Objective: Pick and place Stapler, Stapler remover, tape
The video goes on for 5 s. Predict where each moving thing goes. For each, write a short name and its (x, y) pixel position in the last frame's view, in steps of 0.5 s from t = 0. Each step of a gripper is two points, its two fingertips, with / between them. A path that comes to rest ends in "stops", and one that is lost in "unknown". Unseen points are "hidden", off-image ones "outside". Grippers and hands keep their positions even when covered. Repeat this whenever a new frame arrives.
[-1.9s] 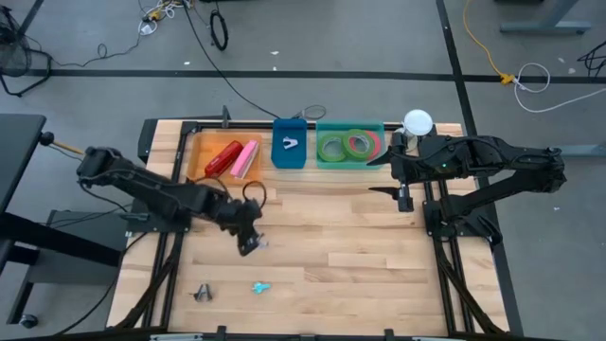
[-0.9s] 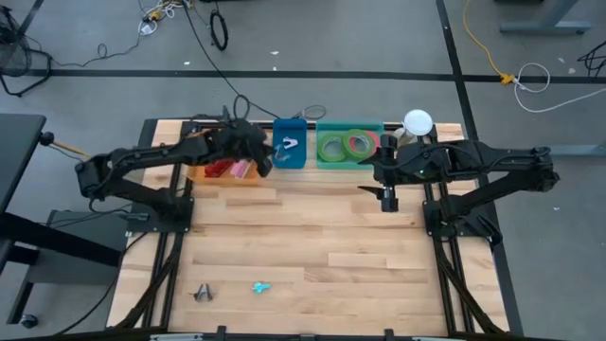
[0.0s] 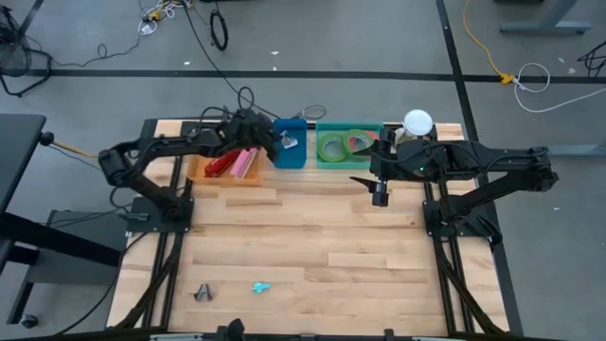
pale blue-white staple remover: (283, 140) (292, 153) stops
robot's left gripper: (282, 136)/(282, 136) (284, 139)/(286, 142) (289, 143)/(294, 152) (287, 171)/(289, 181) (268, 227)/(265, 238) (254, 256)/(250, 268) (249, 271)/(248, 281) (254, 274)/(255, 283) (254, 276)/(257, 284) (256, 279)/(258, 287) (259, 282)/(261, 287)
robot's right gripper: (350, 177)/(353, 155) (350, 177)/(353, 155) (350, 178)/(353, 156) (351, 185)/(352, 165) (353, 196)/(351, 179) stops

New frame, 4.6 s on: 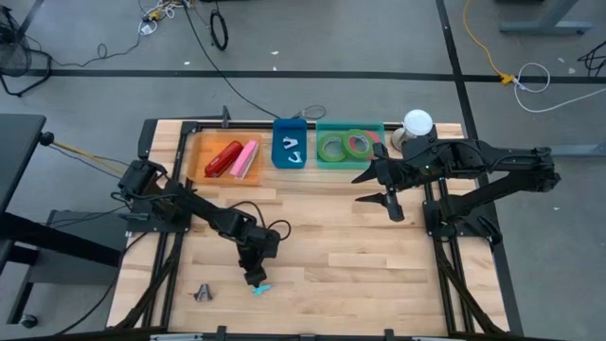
turquoise staple remover: (260, 289) (260, 289) (260, 289) (260, 289) (260, 289) (258, 290) (261, 288) (286, 237) (313, 171) (294, 138) (287, 142)
robot's left gripper: (255, 280)/(258, 288) (259, 283)/(260, 288) (257, 285)/(259, 289) (259, 283)/(260, 288) (258, 285)/(259, 288) (256, 287)/(257, 288) (259, 287)/(259, 287) (285, 248)/(285, 248) (309, 172)/(309, 172) (293, 140)/(293, 140) (283, 142)/(285, 143)

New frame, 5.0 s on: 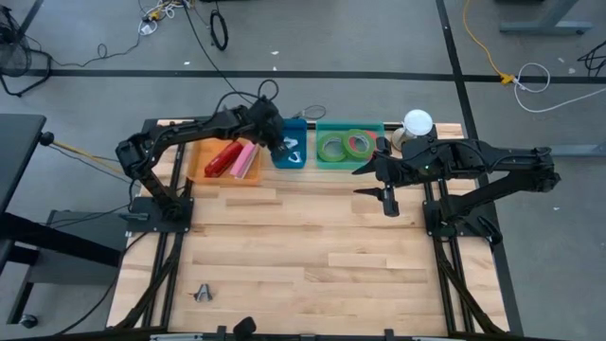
robot's left gripper: (283, 142)/(285, 143) (281, 138)/(287, 145) (279, 156)/(283, 165) (270, 215)/(268, 226) (241, 254)/(233, 265) (225, 277)/(214, 286) (221, 291)/(209, 298) (215, 295)/(203, 301) (214, 291)/(203, 297) (213, 294)/(202, 299) (209, 296)/(204, 298)

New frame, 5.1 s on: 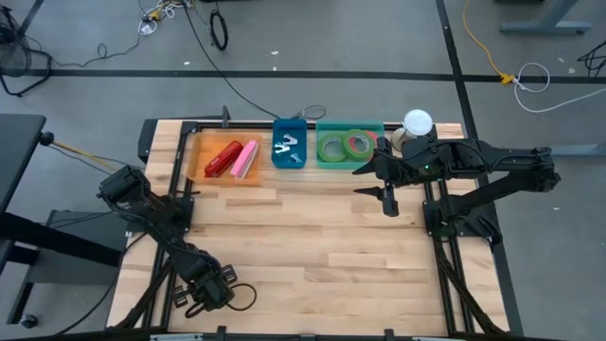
gray staple remover: hidden hidden hidden hidden hidden hidden hidden hidden hidden (281, 165) (291, 135)
robot's left gripper: (209, 296)/(204, 298) (209, 296)/(204, 298) (209, 302)/(205, 305) (208, 300)/(204, 302) (206, 301)/(204, 302) (205, 301)/(205, 301) (210, 289)/(210, 289) (221, 256)/(221, 256) (249, 213)/(249, 213) (284, 156)/(284, 156) (289, 128)/(289, 128)

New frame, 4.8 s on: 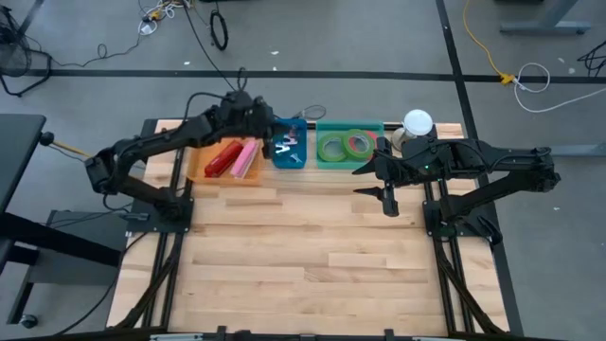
gray staple remover: (292, 134) (291, 137) (290, 141) (291, 148) stops
robot's left gripper: (289, 128)/(289, 128) (296, 132)/(296, 132) (292, 128)/(292, 129) (294, 130)/(297, 137) (298, 140)/(299, 147) stops
robot's right gripper: (354, 191)/(353, 174) (353, 187)/(353, 171) (353, 187)/(353, 171) (353, 187)/(353, 171) (352, 183)/(352, 172) (359, 174)/(359, 174) (371, 167)/(371, 167) (369, 191)/(369, 191) (369, 199)/(369, 199) (378, 200)/(378, 200) (383, 200)/(383, 200)

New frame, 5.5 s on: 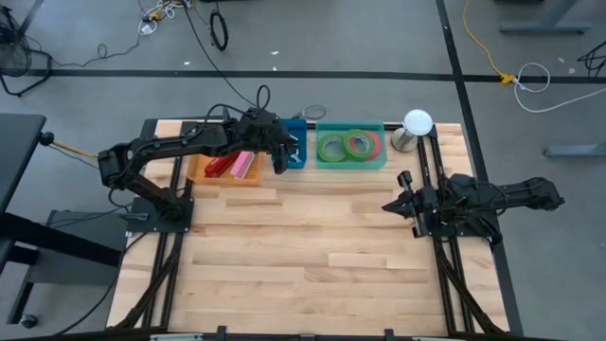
robot's left gripper: (298, 142)/(299, 146) (298, 142)/(299, 146) (298, 142)/(299, 146) (298, 142)/(299, 146) (298, 143)/(299, 145) (299, 144)/(299, 145) (306, 162)/(306, 162) (310, 196)/(310, 196) (305, 215)/(305, 215) (287, 220)/(287, 220) (268, 217)/(268, 217)
robot's right gripper: (383, 208)/(383, 208) (383, 211)/(383, 211) (377, 215)/(377, 215) (376, 219)/(376, 219) (375, 216)/(375, 216) stops

